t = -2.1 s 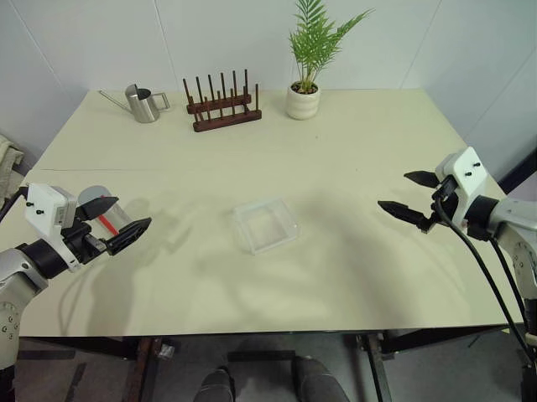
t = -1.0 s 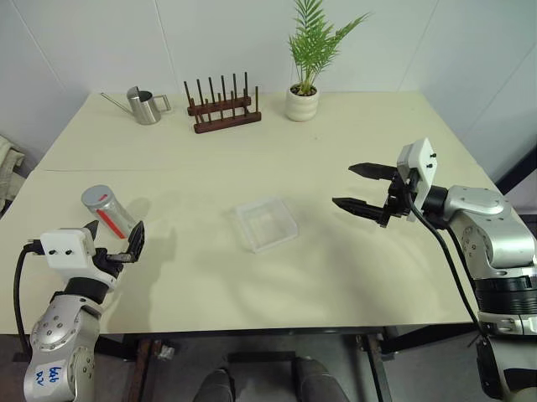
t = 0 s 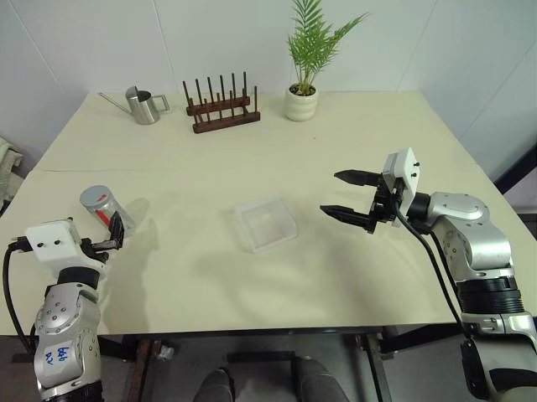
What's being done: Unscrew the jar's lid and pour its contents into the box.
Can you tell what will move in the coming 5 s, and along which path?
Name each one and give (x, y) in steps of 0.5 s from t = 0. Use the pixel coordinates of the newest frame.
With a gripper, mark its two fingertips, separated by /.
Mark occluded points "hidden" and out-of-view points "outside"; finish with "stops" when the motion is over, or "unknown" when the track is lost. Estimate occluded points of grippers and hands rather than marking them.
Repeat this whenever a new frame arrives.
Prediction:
silver jar with red stripe: (109, 214) (109, 214) (109, 214) (113, 213) (143, 199) (221, 208) (239, 212) (252, 217) (259, 220) (259, 219) (259, 225)
gray lid with red mark: (96, 197) (96, 197) (96, 197) (102, 196) (131, 182) (214, 187) (235, 192) (249, 197) (257, 199) (257, 198) (257, 206)
left gripper: (71, 218)/(117, 211) (78, 213)/(122, 207) (83, 207)/(127, 200) (94, 211)/(125, 202) (122, 197)/(155, 191) (208, 194)/(233, 204) (227, 198)/(250, 214) (240, 204)/(259, 224) (248, 206)/(264, 228) (249, 205)/(266, 226) (254, 210)/(267, 235)
right gripper: (334, 175)/(320, 207) (335, 174)/(320, 206) (335, 174)/(320, 205) (336, 173)/(321, 203) (328, 170)/(310, 203) (310, 162)/(282, 195) (291, 166)/(260, 198) (272, 172)/(241, 204) (261, 176)/(231, 205) (255, 181)/(235, 205) (249, 187)/(235, 218)

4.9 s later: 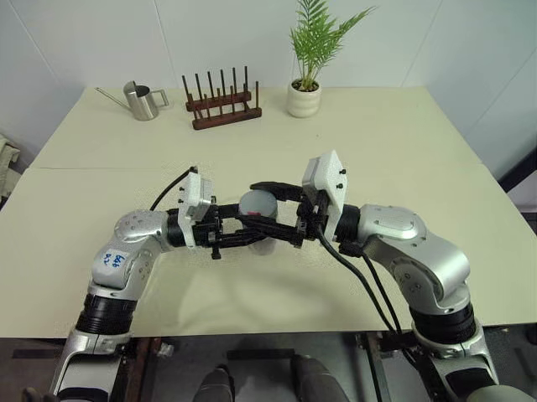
right gripper: (250, 186)/(235, 217) (245, 191)/(235, 223) (233, 186)/(221, 236) (230, 185)/(216, 235) (237, 180)/(222, 225) (260, 182)/(246, 227) (256, 178)/(240, 223) (244, 179)/(228, 224) (237, 181)/(223, 226) (230, 183)/(218, 227) (245, 183)/(233, 228)

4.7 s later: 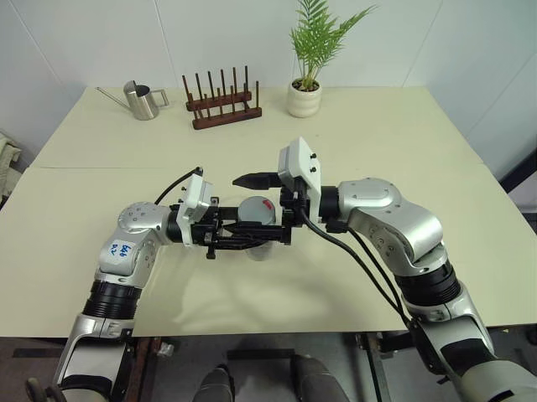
right gripper: (232, 183)/(221, 227) (254, 184)/(242, 228) (277, 185)/(264, 228) (278, 179)/(264, 222) (245, 173)/(231, 218) (240, 179)/(225, 221) (255, 180)/(240, 224) (271, 185)/(256, 228) (289, 190)/(274, 232) (278, 185)/(263, 228) (253, 179)/(236, 222)

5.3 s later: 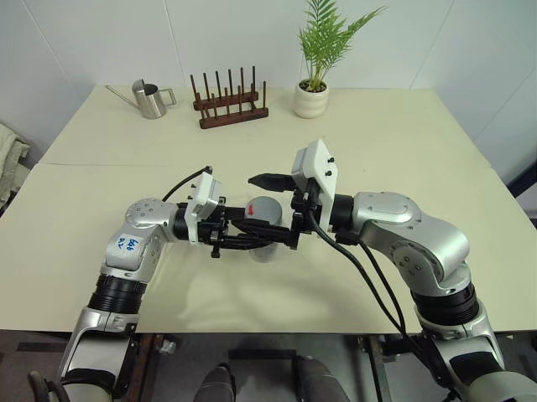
silver jar with red stripe: (264, 231) (264, 230) (263, 229) (264, 229) (264, 229) (264, 229) (265, 229) (265, 228) (265, 226) (265, 224) (265, 219)
gray lid with red mark: (263, 212) (263, 211) (263, 211) (263, 211) (264, 211) (264, 211) (265, 211) (265, 210) (265, 207) (265, 204) (265, 200)
left gripper: (262, 214)/(274, 241) (262, 214)/(274, 241) (262, 214)/(274, 240) (262, 213)/(274, 240) (263, 213)/(274, 239) (263, 213)/(275, 239) (264, 213)/(276, 239) (264, 212)/(276, 238) (264, 210)/(276, 236) (264, 208)/(276, 234) (264, 204)/(276, 229)
right gripper: (248, 181)/(231, 223) (258, 184)/(242, 226) (267, 186)/(252, 228) (262, 186)/(246, 228) (258, 188)/(245, 226) (258, 192)/(247, 225) (258, 193)/(248, 224) (258, 192)/(248, 223) (258, 190)/(248, 221) (258, 188)/(248, 219) (257, 183)/(250, 214)

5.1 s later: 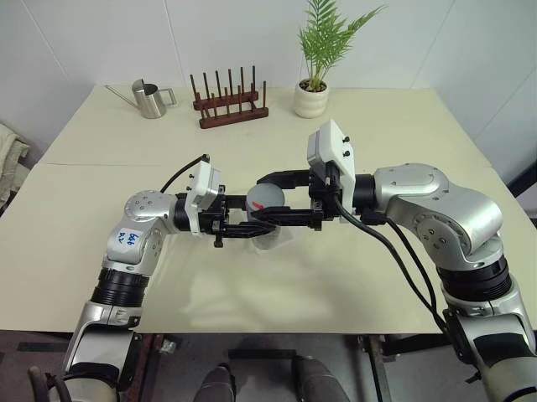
silver jar with red stripe: (265, 219) (264, 216) (263, 222) (259, 236) (241, 160) (216, 148) (236, 151) (264, 159) (286, 164) (294, 161) (289, 171)
gray lid with red mark: (265, 199) (263, 196) (270, 173) (316, 108) (361, 192) (354, 235) (355, 238) (357, 238) stops
left gripper: (264, 203)/(276, 228) (262, 200)/(274, 225) (262, 206)/(273, 230) (260, 222)/(270, 245) (233, 149)/(255, 166) (208, 137)/(230, 152) (233, 148)/(248, 147) (267, 162)/(276, 155) (294, 168)/(299, 173) (298, 163)/(305, 172) (292, 172)/(299, 186)
right gripper: (257, 182)/(250, 214) (254, 179)/(248, 211) (262, 154)/(254, 188) (313, 89)/(296, 121) (362, 183)/(342, 197) (364, 222)/(338, 234) (369, 222)/(348, 246) (371, 222)/(353, 254) (376, 217)/(356, 249) (380, 205)/(358, 238) (376, 201)/(356, 234)

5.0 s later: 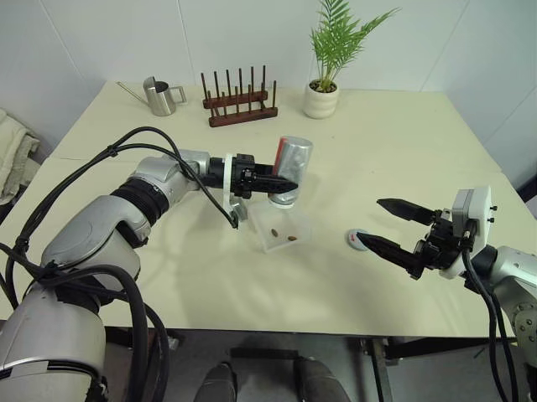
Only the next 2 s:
silver jar with red stripe: (289, 171) (257, 153) (221, 146) (213, 175) (211, 186)
left gripper: (292, 172)/(299, 186) (251, 150)/(268, 160) (208, 139)/(235, 146) (199, 164)/(228, 171) (190, 166)/(232, 183)

